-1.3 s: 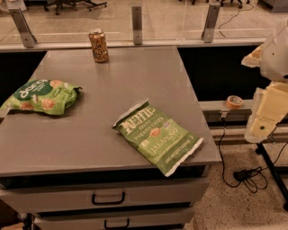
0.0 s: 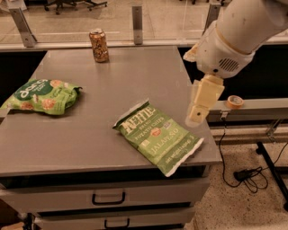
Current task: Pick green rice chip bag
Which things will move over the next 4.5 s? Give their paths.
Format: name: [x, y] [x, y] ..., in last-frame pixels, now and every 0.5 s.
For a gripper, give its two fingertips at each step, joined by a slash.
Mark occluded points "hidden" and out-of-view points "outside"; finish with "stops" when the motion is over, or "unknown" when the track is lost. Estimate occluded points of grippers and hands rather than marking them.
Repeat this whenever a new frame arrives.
green rice chip bag: [43, 97] [43, 97] [43, 97] [43, 97] [43, 97] [43, 97] [43, 97] [43, 96] [49, 85] [58, 69]
robot gripper: [192, 124]/[189, 114] [171, 121]/[169, 110] [151, 117]/[148, 107] [113, 113]/[111, 104] [72, 112]/[71, 102] [59, 113]/[60, 101] [46, 113]/[48, 100] [39, 113]/[42, 100] [47, 99]/[49, 90] [58, 79]/[59, 72]

